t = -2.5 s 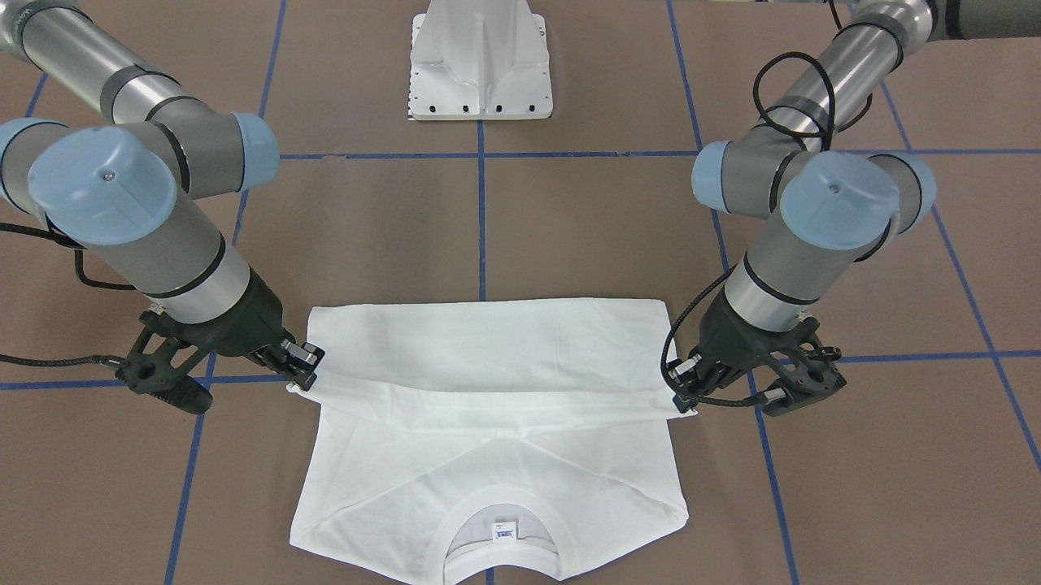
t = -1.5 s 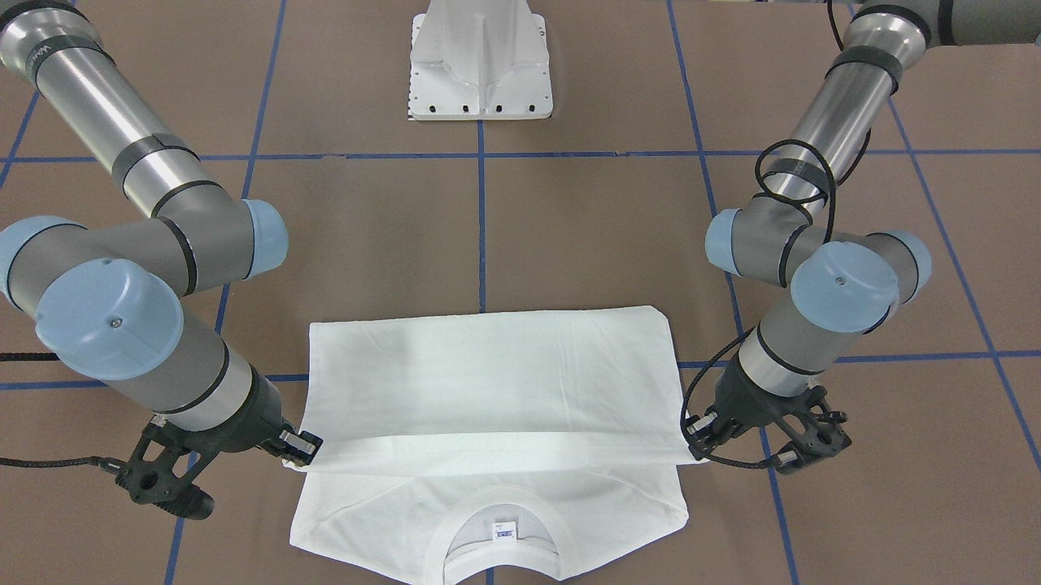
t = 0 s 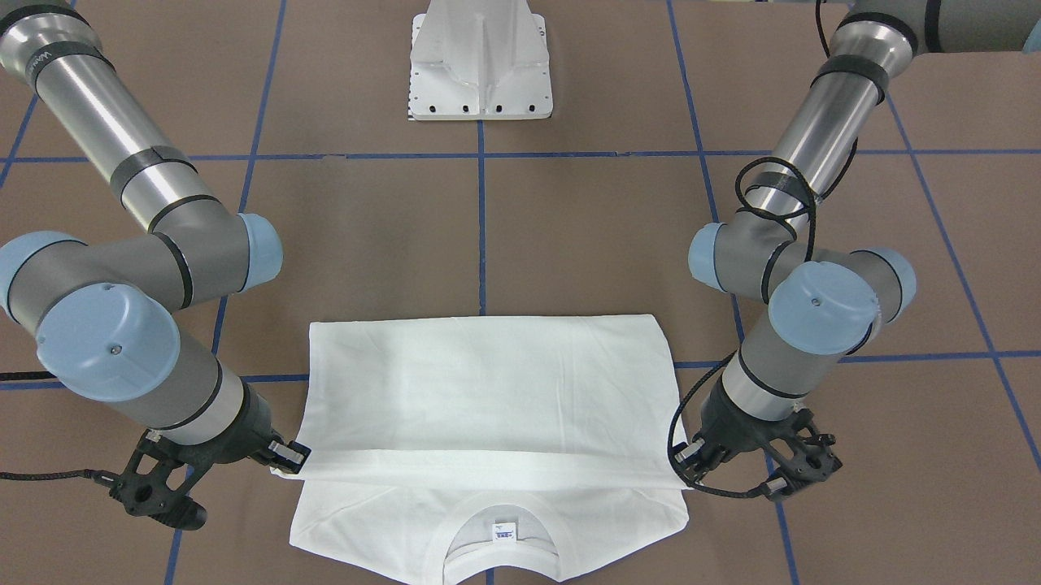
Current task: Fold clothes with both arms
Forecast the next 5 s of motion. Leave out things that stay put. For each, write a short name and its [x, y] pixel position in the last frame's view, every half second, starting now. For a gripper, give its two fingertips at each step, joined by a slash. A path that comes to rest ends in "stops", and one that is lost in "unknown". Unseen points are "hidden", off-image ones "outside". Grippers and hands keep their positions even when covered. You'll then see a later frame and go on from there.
white t-shirt: [490, 439] [490, 439] [490, 439] [490, 439] [490, 439] [490, 439] [490, 439] [487, 436] [467, 420] [447, 404] [425, 382]
robot's left gripper: [689, 480]/[688, 480] [683, 480]/[681, 481] [695, 478]/[672, 488] [712, 467]/[659, 490] [712, 466]/[659, 488] [712, 465]/[659, 487] [714, 464]/[661, 486] [717, 462]/[665, 484] [718, 462]/[667, 484] [716, 462]/[668, 482] [719, 447]/[671, 465]
robot's right gripper: [290, 464]/[286, 462] [294, 463]/[290, 462] [307, 469]/[276, 457] [327, 443]/[267, 423] [325, 350]/[271, 337] [338, 321]/[291, 311] [335, 329]/[295, 318] [338, 335]/[300, 324] [334, 333]/[314, 327] [326, 321]/[324, 320] [279, 238]/[276, 237]

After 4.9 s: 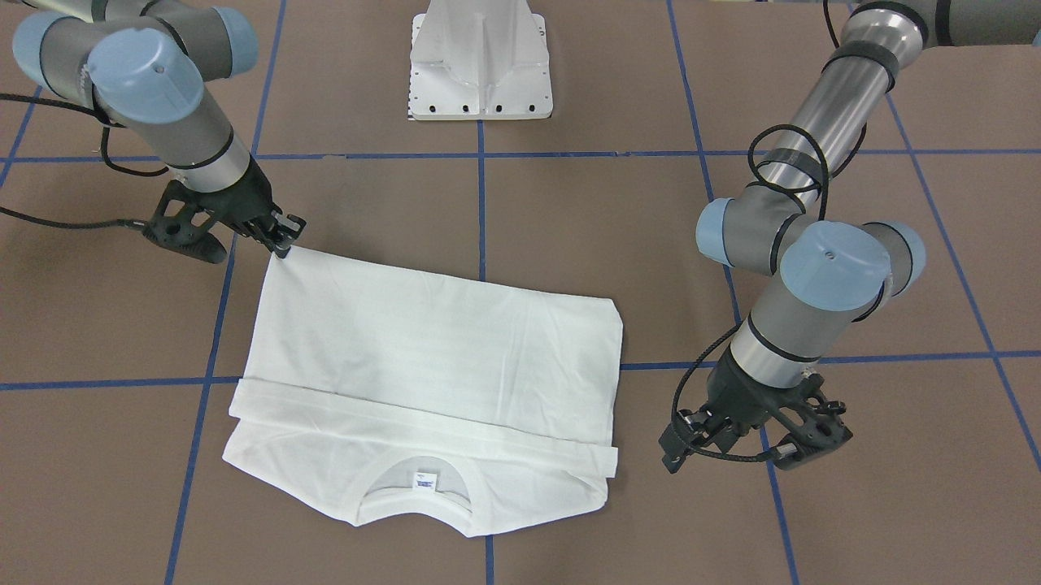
white t-shirt: [429, 390] [396, 322] [362, 255] [337, 205] stops
robot's left gripper: [718, 450]/[670, 467] [720, 439]/[672, 455] [718, 426]/[670, 441] [678, 399]/[625, 410] [577, 312]/[525, 320] [508, 233]/[465, 242] [505, 222]/[470, 232] [512, 224]/[479, 235] [514, 223]/[481, 234] [511, 224]/[483, 234] [492, 224]/[488, 225]
robot's right gripper: [285, 252]/[283, 251] [278, 127]/[276, 127] [303, 40]/[301, 40] [338, 40]/[311, 34] [370, 69]/[317, 60] [359, 94]/[306, 88] [351, 102]/[299, 95] [349, 104]/[297, 97] [347, 105]/[295, 98] stops

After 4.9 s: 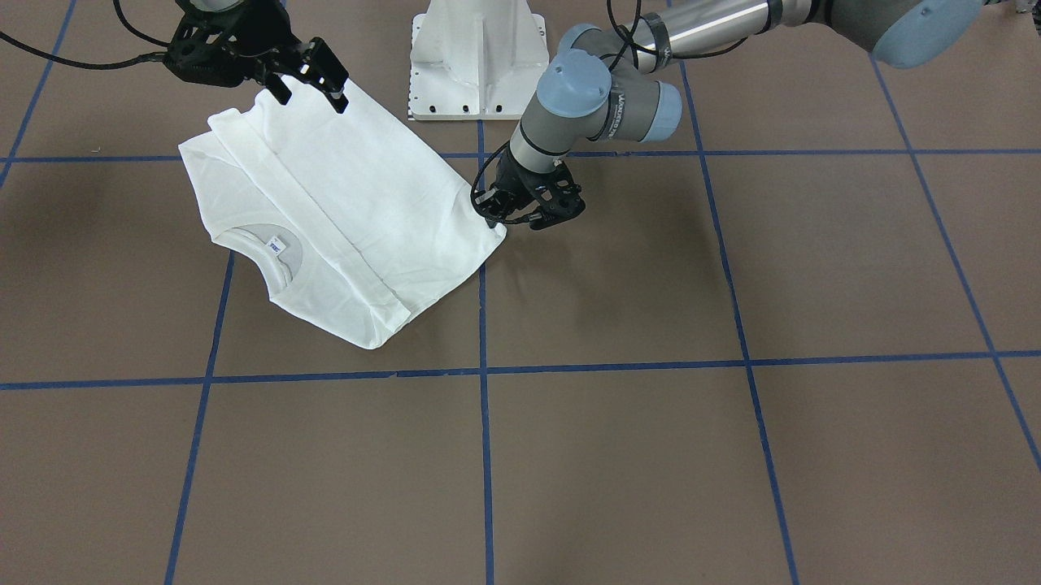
white t-shirt: [337, 205] [357, 220] [400, 270] [444, 324] [458, 345] [459, 352] stops
robot's left gripper: [493, 225]/[489, 226] [506, 241]/[505, 242] [559, 308]/[558, 309] [600, 410]/[599, 410] [569, 465]/[568, 466] [605, 487]/[579, 494] [680, 460]/[624, 471] [711, 365]/[659, 364] [716, 298]/[665, 290] [713, 292]/[664, 285] [702, 289]/[653, 282]
robot's right gripper: [342, 110]/[290, 102] [338, 115]/[286, 107] [331, 127]/[280, 117] [335, 136]/[284, 127] [341, 145]/[290, 138] [357, 161]/[306, 155] [388, 182]/[332, 183] [425, 212]/[367, 219] [448, 223]/[396, 235] [451, 209]/[401, 220] [441, 206]/[393, 215]

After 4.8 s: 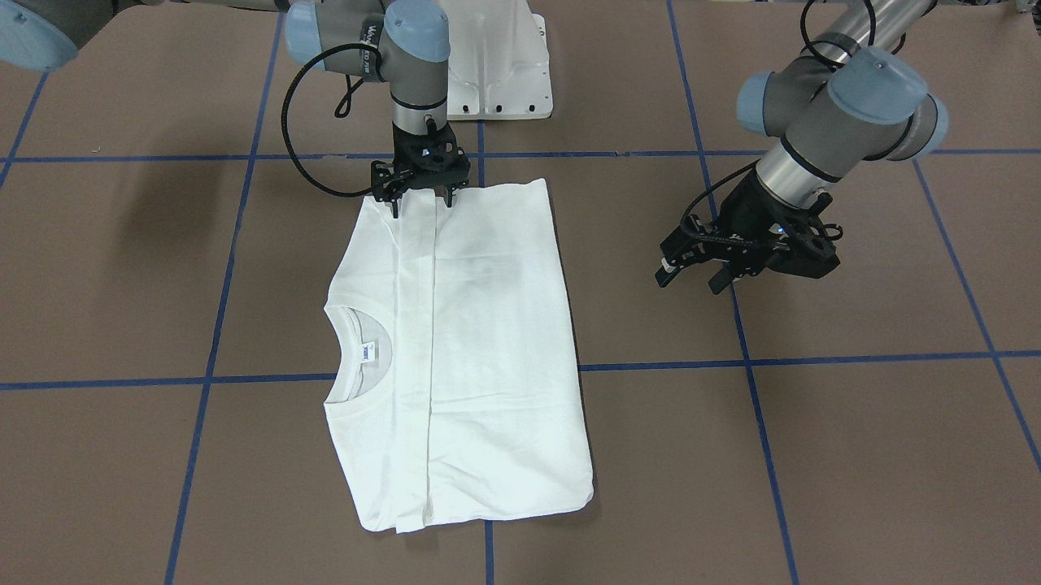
robot's left gripper: [709, 291]/[660, 284] [694, 287]/[645, 280] [682, 284]/[634, 277] [666, 279]/[618, 272] [644, 274]/[596, 267] [644, 274]/[596, 268] [647, 280]/[599, 275] [647, 282]/[599, 277] [644, 284]/[596, 279] [640, 286]/[592, 281] [635, 286]/[587, 280]
robot's right gripper: [445, 206]/[396, 216] [437, 208]/[388, 217] [419, 214]/[369, 223] [385, 215]/[333, 224] [352, 211]/[298, 220] [392, 224]/[334, 236] [430, 270]/[374, 284] [431, 288]/[376, 302] [421, 295]/[367, 308] [404, 303]/[348, 316] [327, 302]/[267, 317]

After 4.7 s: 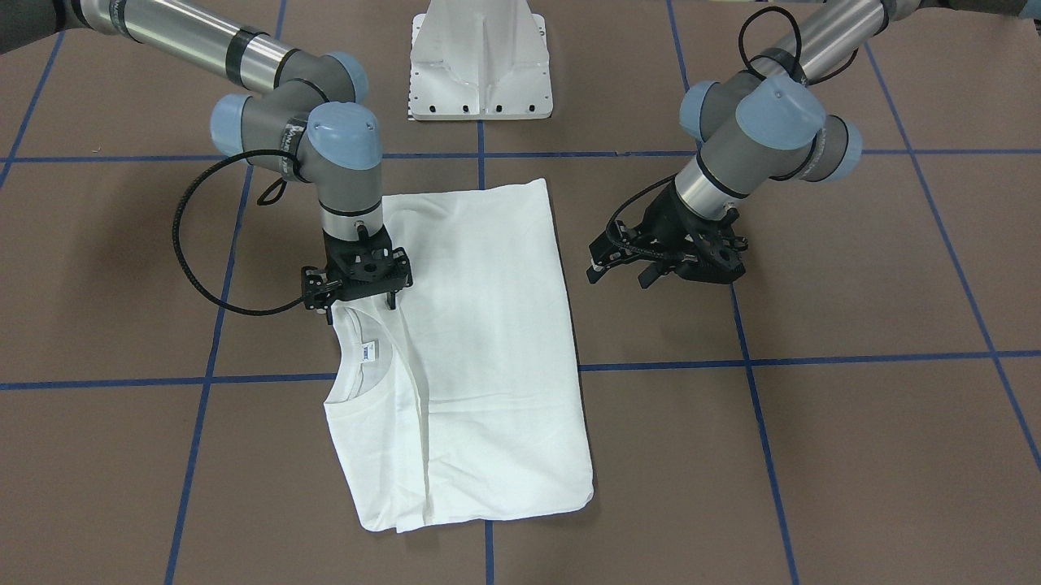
robot's left gripper: [638, 286]/[590, 280] [634, 286]/[586, 280] [629, 285]/[581, 279] [612, 273]/[564, 267] [560, 213]/[517, 215] [538, 187]/[497, 196] [546, 188]/[505, 200] stops
robot's right gripper: [388, 307]/[332, 321] [303, 293]/[239, 307] [307, 274]/[241, 289] [341, 231]/[278, 242] [360, 205]/[300, 207] stops

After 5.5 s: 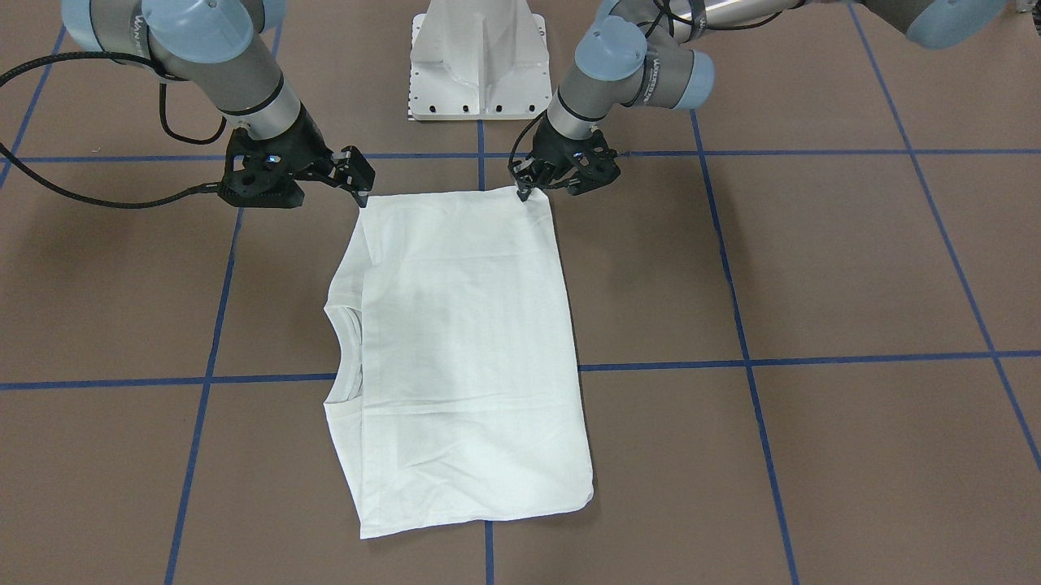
white t-shirt: [460, 359] [460, 359] [460, 359] [460, 359] [460, 359] [460, 359] [460, 359] [460, 359] [460, 359] [460, 353] [460, 328]
robot's left gripper: [533, 195]/[518, 200] [524, 196]/[523, 196] [520, 190]/[518, 190] [518, 189]/[516, 189] [517, 189]/[516, 189] [515, 188]/[514, 188] [514, 188]/[513, 188] [515, 190]/[514, 190] [516, 191]/[515, 191] [513, 186]/[511, 186] [504, 141]/[503, 142]
robot's right gripper: [363, 203]/[304, 202] [361, 206]/[302, 204] [382, 204]/[330, 191] [401, 202]/[359, 179] [410, 218]/[371, 191] [406, 218]/[367, 192] [403, 222]/[365, 195] [400, 221]/[372, 201] [391, 214]/[385, 210] [393, 204]/[391, 203] [397, 170]/[394, 169]

